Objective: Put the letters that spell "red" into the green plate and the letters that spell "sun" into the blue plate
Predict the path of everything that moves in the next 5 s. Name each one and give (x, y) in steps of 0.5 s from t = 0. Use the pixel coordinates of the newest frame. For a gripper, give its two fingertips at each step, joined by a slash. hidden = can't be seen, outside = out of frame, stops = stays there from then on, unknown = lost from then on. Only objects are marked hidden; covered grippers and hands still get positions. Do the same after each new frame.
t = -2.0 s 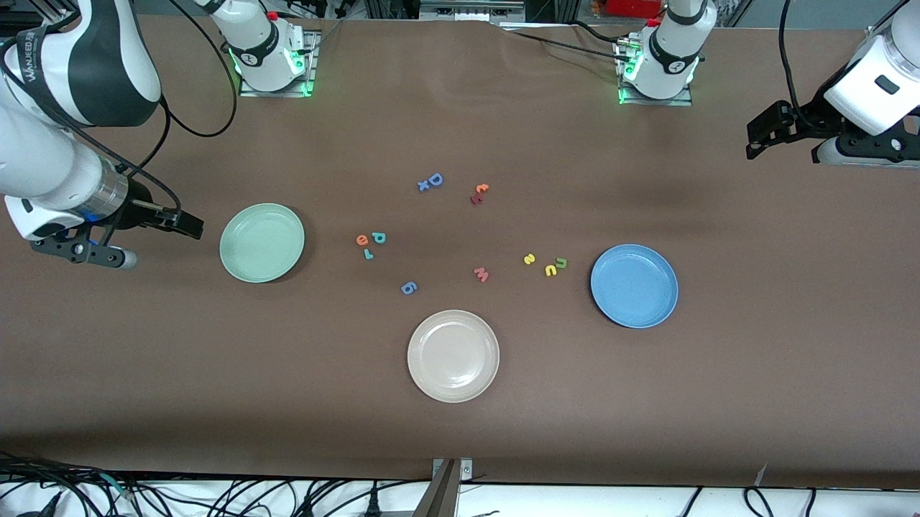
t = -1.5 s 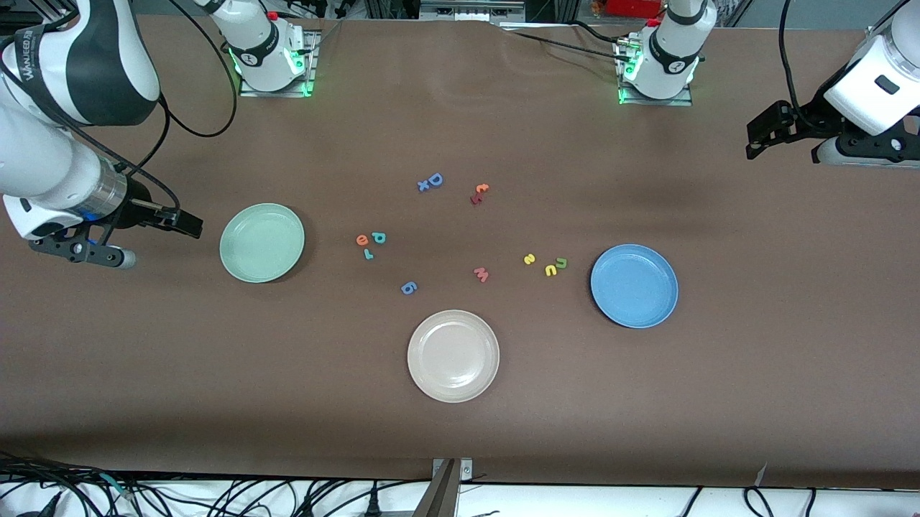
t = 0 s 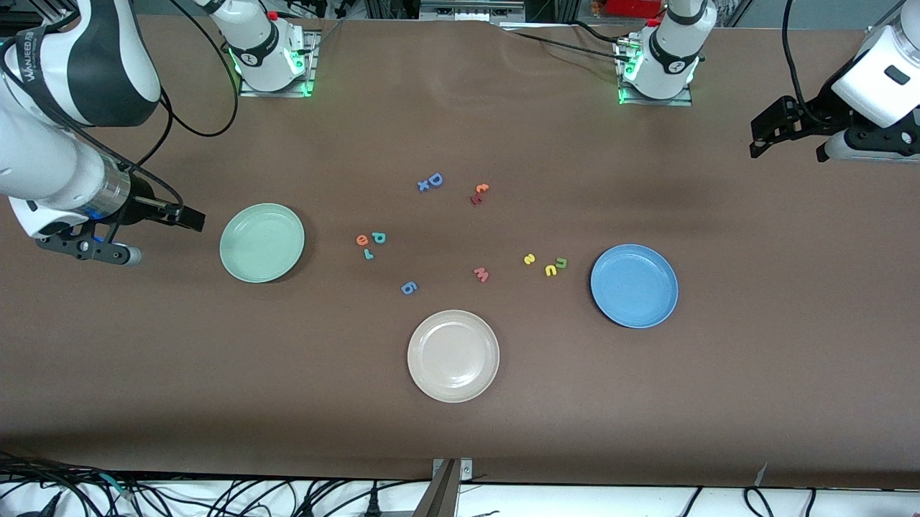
robot's left gripper: (753, 152)/(814, 156) (753, 152)/(814, 155) (753, 152)/(814, 155) (753, 152)/(814, 155) (754, 151)/(815, 155) (754, 151)/(815, 155) (754, 152)/(815, 155) (754, 153)/(814, 156) (754, 153)/(814, 156) (723, 159)/(780, 165) (650, 182)/(699, 194)

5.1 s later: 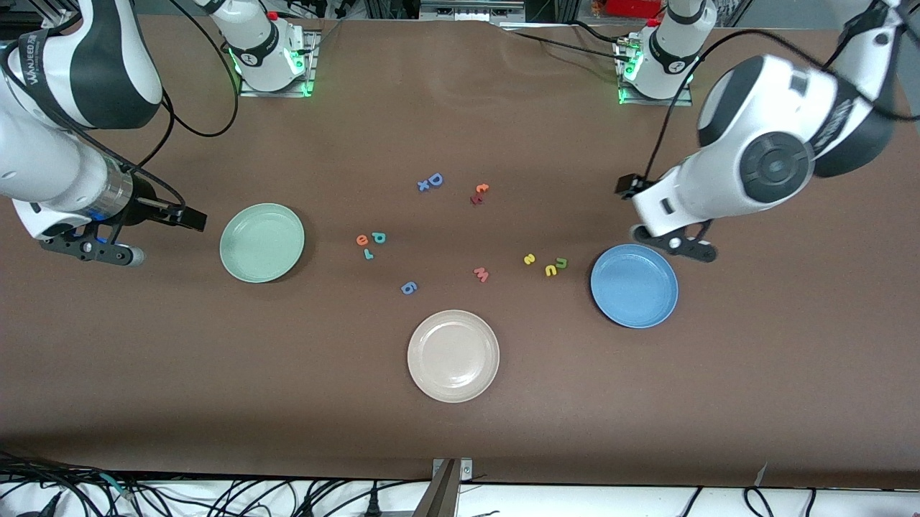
robot's left gripper: (629, 193)/(676, 206) (587, 223)/(620, 251) (566, 235)/(589, 268) (557, 246)/(574, 279) (554, 244)/(567, 277) (554, 250)/(563, 273) (563, 256)/(568, 266) (602, 257)/(608, 268) (647, 266)/(652, 277) (649, 264)/(658, 285) (630, 258)/(642, 295)
robot's right gripper: (152, 216)/(201, 226) (155, 210)/(203, 220) (158, 211)/(206, 222) (161, 212)/(209, 223) (220, 224)/(264, 235) (288, 231)/(329, 243) (345, 236)/(381, 252) (358, 232)/(391, 248) (362, 227)/(387, 241) (370, 230)/(390, 240) (372, 230)/(390, 240)

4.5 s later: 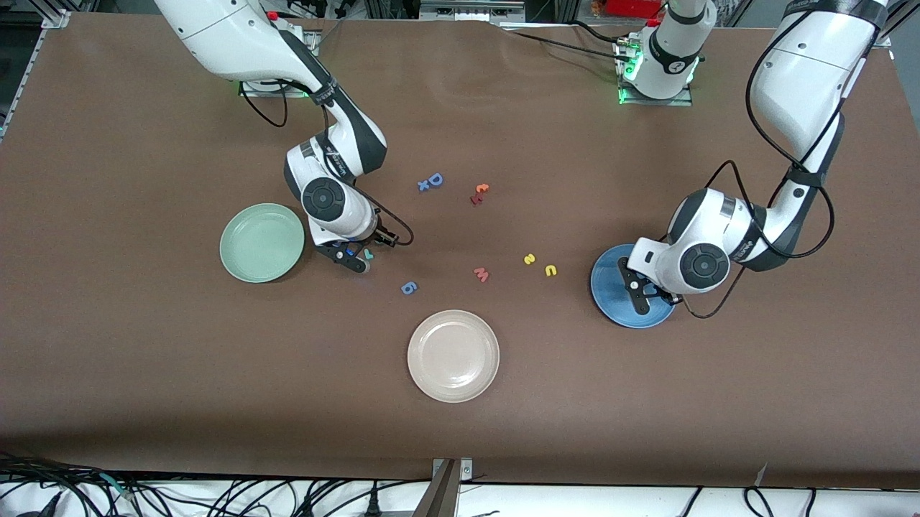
robot's left gripper: (650, 264)/(658, 284) (631, 258)/(643, 295) (582, 257)/(590, 295) (542, 251)/(551, 287) (551, 257)/(559, 292) (543, 253)/(552, 285) (548, 263)/(551, 277) (558, 264)/(561, 274) (609, 265)/(613, 276) (633, 269)/(638, 282) (619, 255)/(631, 291)
robot's right gripper: (370, 230)/(390, 240) (372, 230)/(390, 240) (373, 232)/(391, 241) (377, 234)/(389, 240) (375, 232)/(387, 238) (326, 226)/(341, 232) (255, 233)/(270, 237) (230, 233)/(244, 235) (230, 234)/(251, 236) (238, 233)/(275, 238) (303, 222)/(339, 231)

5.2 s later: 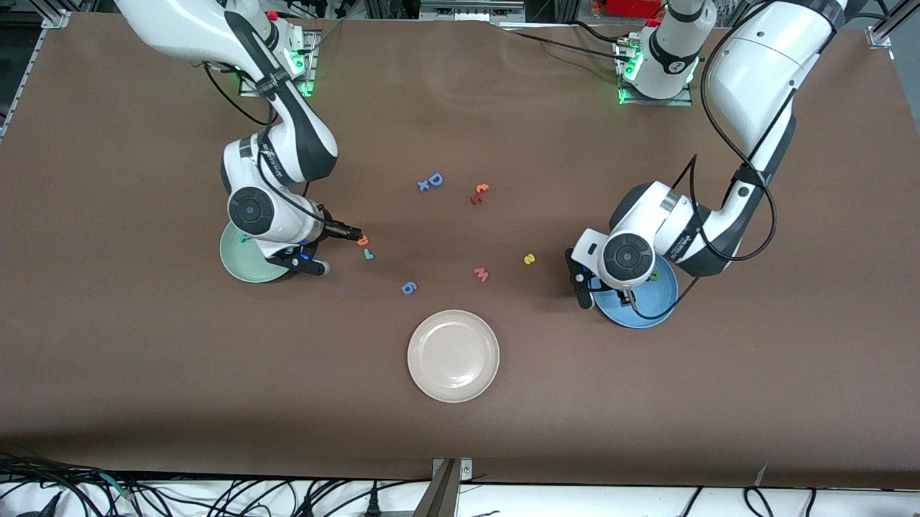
robot's left gripper: (610, 253)/(621, 290) (558, 250)/(565, 287) (525, 246)/(532, 281) (524, 245)/(532, 278) (529, 254)/(532, 271) (529, 255)/(532, 270) (536, 259)/(538, 269) (567, 258)/(570, 267) (616, 268)/(620, 278) (611, 278)/(614, 288) (611, 276)/(618, 296)
robot's right gripper: (321, 225)/(353, 233) (346, 230)/(374, 237) (351, 231)/(375, 237) (351, 232)/(375, 237) (355, 234)/(369, 237) (355, 233)/(364, 235) (354, 236)/(363, 237) (354, 239)/(370, 241) stops

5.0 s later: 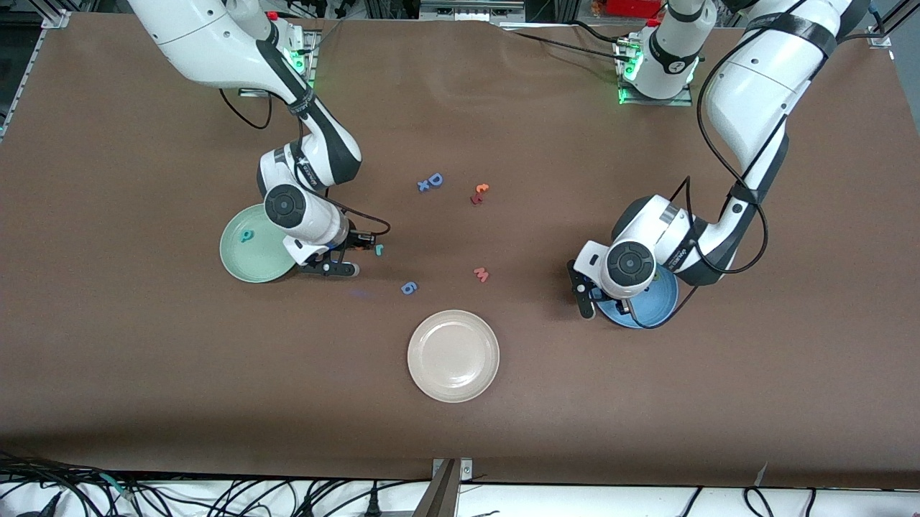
robot's left gripper: (611, 276)/(617, 295) (626, 259)/(641, 297) (676, 223)/(702, 266) (705, 207)/(745, 250) (746, 208)/(805, 237) (749, 183)/(810, 190) (737, 182)/(794, 188) (745, 181)/(802, 185) (745, 177)/(802, 180) stops
robot's right gripper: (352, 244)/(368, 245) (354, 245)/(365, 246) (332, 243)/(344, 244) (271, 235)/(284, 236) (257, 229)/(270, 230) (259, 230)/(291, 233) (327, 228)/(364, 235) (370, 241)/(401, 246) (364, 246)/(391, 250) (368, 247)/(389, 250) (376, 248)/(382, 249)

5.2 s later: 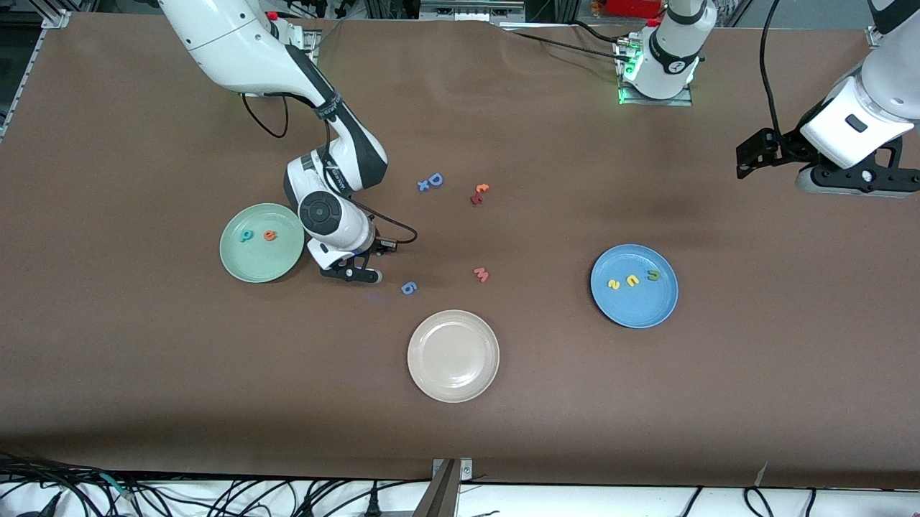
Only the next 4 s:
robot's right gripper: (375, 248)/(381, 249) (316, 237)/(323, 238) (271, 235)/(278, 235) (272, 235)/(286, 236) (234, 226)/(276, 230) (168, 201)/(219, 207) (129, 190)/(181, 199) (118, 195)/(172, 203) (117, 197)/(171, 205)

